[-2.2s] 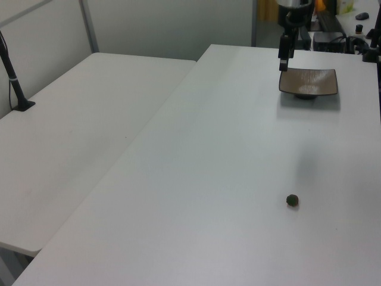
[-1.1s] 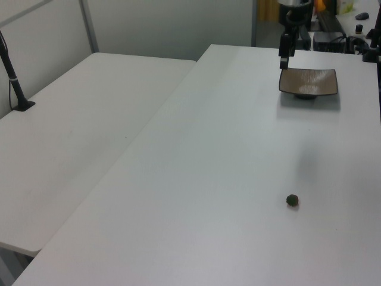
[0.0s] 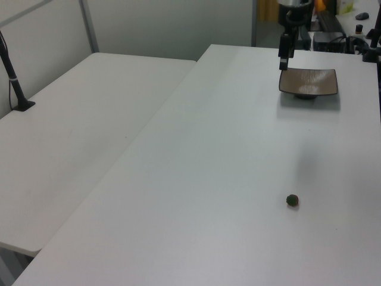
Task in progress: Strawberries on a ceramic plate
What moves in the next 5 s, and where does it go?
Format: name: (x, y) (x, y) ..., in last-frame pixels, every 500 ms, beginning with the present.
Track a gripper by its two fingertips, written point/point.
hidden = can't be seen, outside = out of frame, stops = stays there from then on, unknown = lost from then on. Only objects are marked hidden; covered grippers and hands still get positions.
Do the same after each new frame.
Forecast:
small strawberry: (292, 200) (292, 200) (292, 200) (292, 200) (292, 200) (292, 200) (292, 200) (292, 200) (292, 200) (290, 198) (282, 181)
gripper: (290, 59)/(284, 70) (283, 63)/(280, 75) (285, 68)/(283, 82) (293, 98)/(292, 115) (292, 127)/(292, 146) (300, 146)/(302, 167) (295, 166)/(297, 187) (294, 181)/(297, 203) (292, 191)/(295, 211) (292, 198)/(293, 208) (285, 190)/(286, 197)

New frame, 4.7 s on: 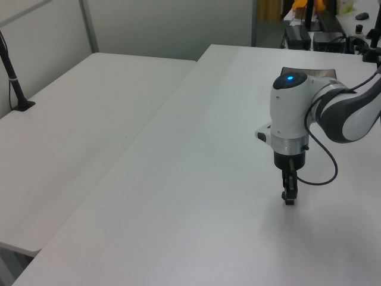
small strawberry: (288, 195) (278, 166) (275, 113) (286, 78) (294, 56) (304, 46) (304, 56) (304, 72) (305, 82) (308, 86) (308, 87)
gripper: (289, 197)/(290, 205) (280, 169)/(280, 176) (278, 113)/(276, 118) (289, 78)/(288, 83) (295, 58)/(296, 61) (308, 47)/(310, 50) (307, 54)/(307, 58) (305, 74)/(306, 77) (307, 85)/(307, 89) (307, 80)/(307, 88) (302, 50)/(298, 60)

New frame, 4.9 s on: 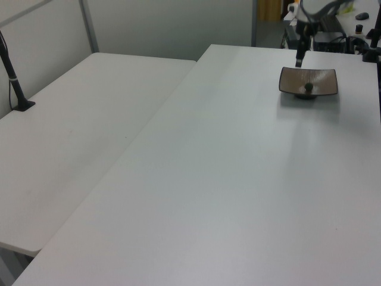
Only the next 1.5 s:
gripper: (302, 56)/(299, 66) (317, 19)/(313, 27) (303, 26)/(297, 35) (297, 41)/(291, 50)

